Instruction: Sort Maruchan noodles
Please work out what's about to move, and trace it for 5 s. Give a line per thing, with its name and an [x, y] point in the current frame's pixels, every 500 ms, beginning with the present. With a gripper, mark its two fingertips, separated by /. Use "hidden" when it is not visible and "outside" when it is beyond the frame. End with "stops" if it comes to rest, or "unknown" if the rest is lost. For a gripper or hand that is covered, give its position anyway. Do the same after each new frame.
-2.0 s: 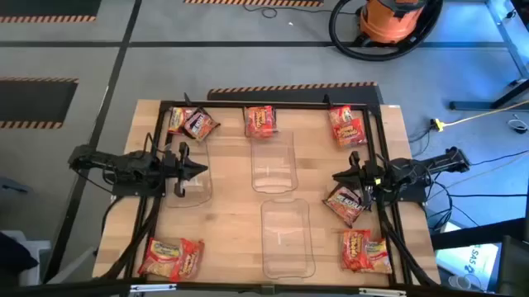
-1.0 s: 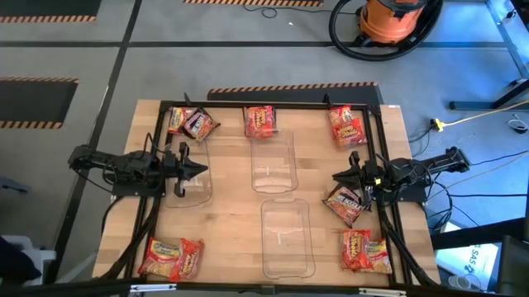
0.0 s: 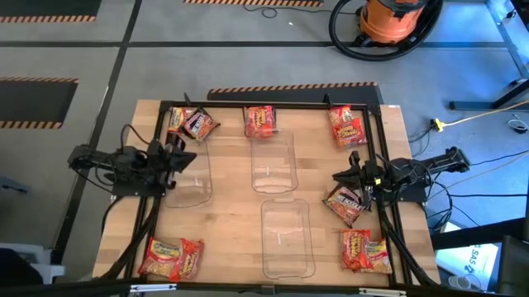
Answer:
robot's left gripper: [196, 155]/[196, 155] [217, 161]/[217, 161] [228, 194]/[228, 194] [218, 226]/[218, 226] [212, 234]/[215, 237] [226, 227]/[228, 231] [227, 219]/[233, 224] [213, 233]/[220, 237] [179, 258]/[189, 260] [173, 262]/[183, 266] [167, 258]/[177, 262]

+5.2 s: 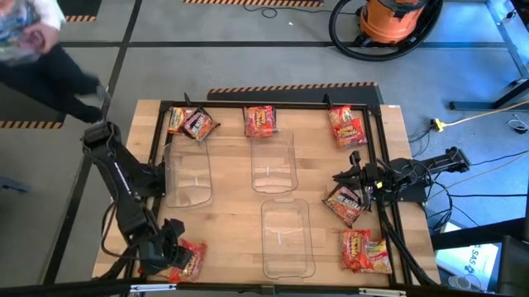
red Maruchan noodle packet: [188, 261] [198, 256] [207, 251] [215, 226] [215, 178] [197, 152] [186, 148] [186, 151] [185, 154] stops
robot's left gripper: [173, 258]/[182, 262] [180, 263]/[189, 268] [199, 262]/[200, 263] [211, 227]/[211, 227] [209, 180]/[209, 180] [188, 152]/[188, 152] [176, 149]/[176, 149] [177, 156]/[177, 156] [184, 157]/[183, 159] [183, 151]/[183, 156] [221, 145]/[223, 150]

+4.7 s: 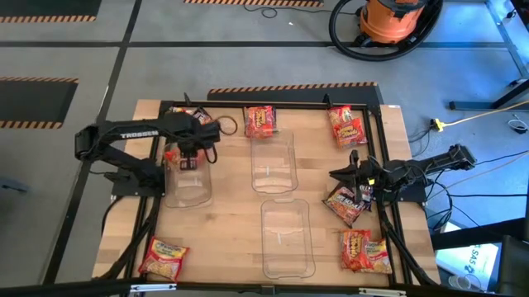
red Maruchan noodle packet: [356, 249] [356, 249] [356, 249] [356, 249] [356, 249] [356, 249] [356, 249] [353, 249] [346, 243] [327, 226] [308, 209]
robot's left gripper: [191, 146]/[191, 151] [238, 154]/[238, 159] [260, 188]/[260, 194] [265, 202]/[264, 208] [266, 204]/[265, 210] [266, 204]/[266, 210] [266, 204]/[265, 210] [266, 203]/[266, 210] [266, 203]/[266, 210] [270, 202]/[270, 208] [274, 194]/[274, 208]
robot's right gripper: [330, 174]/[330, 174] [334, 173]/[334, 172] [330, 202]/[329, 201] [342, 245]/[342, 244] [361, 254]/[365, 250] [360, 253]/[371, 244] [355, 254]/[368, 248] [348, 250]/[355, 246] [349, 247]/[350, 246] [343, 234]/[343, 234] [313, 210]/[313, 210]

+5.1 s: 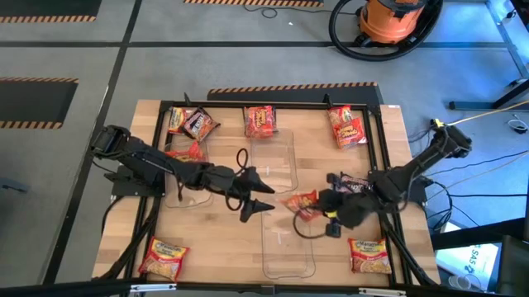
red Maruchan noodle packet: [304, 205] [290, 202] [289, 202] [288, 200] [280, 197] [285, 193] [286, 188] [286, 188] [284, 191] stops
robot's left gripper: [276, 193]/[275, 207] [289, 190]/[288, 206] [289, 194]/[289, 208] [288, 194]/[288, 203] [277, 193]/[276, 202] [283, 188]/[282, 197] [285, 185]/[283, 195] [285, 184]/[284, 194] [267, 179]/[265, 195] [272, 174]/[270, 191] [284, 180]/[284, 196]
robot's right gripper: [309, 207]/[309, 207] [296, 204]/[296, 204] [293, 205]/[293, 204] [294, 209]/[293, 199] [311, 204]/[312, 191] [301, 205]/[300, 190] [290, 200]/[291, 181] [283, 198]/[282, 187] stops

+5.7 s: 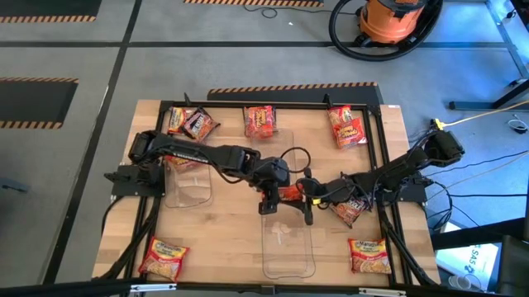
red Maruchan noodle packet: [283, 193] [255, 181] [227, 169] [210, 168] [196, 170] [187, 171] stops
robot's left gripper: [281, 187]/[281, 201] [274, 189]/[274, 196] [227, 168]/[229, 176] [182, 165]/[185, 171] [188, 168]/[191, 174] [188, 168]/[193, 175] [183, 157]/[189, 166] [192, 152]/[197, 161] [238, 169]/[240, 180] [245, 171]/[247, 182] [247, 169]/[250, 180]
robot's right gripper: [281, 201]/[282, 191] [284, 206]/[283, 189] [297, 212]/[295, 194] [294, 214]/[293, 197] [293, 213]/[293, 196] [294, 215]/[293, 198] [293, 215]/[293, 198] [294, 216]/[293, 199] [306, 204]/[308, 188] [325, 153]/[336, 144] [337, 135]/[350, 129]

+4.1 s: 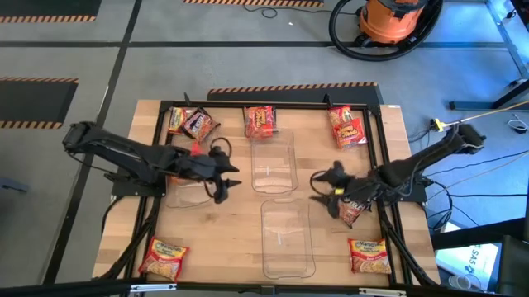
red Maruchan noodle packet: [350, 134] [350, 134] [350, 134] [348, 134] [342, 138] [335, 143] [323, 153] [319, 157] [318, 160] [317, 165] [317, 165]
robot's left gripper: [240, 172]/[242, 182] [245, 170]/[248, 181] [247, 170]/[250, 181] [250, 175]/[252, 186] stops
robot's right gripper: [310, 194]/[313, 179] [328, 146]/[340, 138] [338, 137]/[351, 131] [330, 149]/[342, 143] [313, 155]/[322, 149] [334, 143]/[346, 136] [325, 161]/[334, 157] [316, 142]/[325, 134] [313, 154]/[318, 147] [315, 161]/[317, 158] [317, 160]/[317, 159]

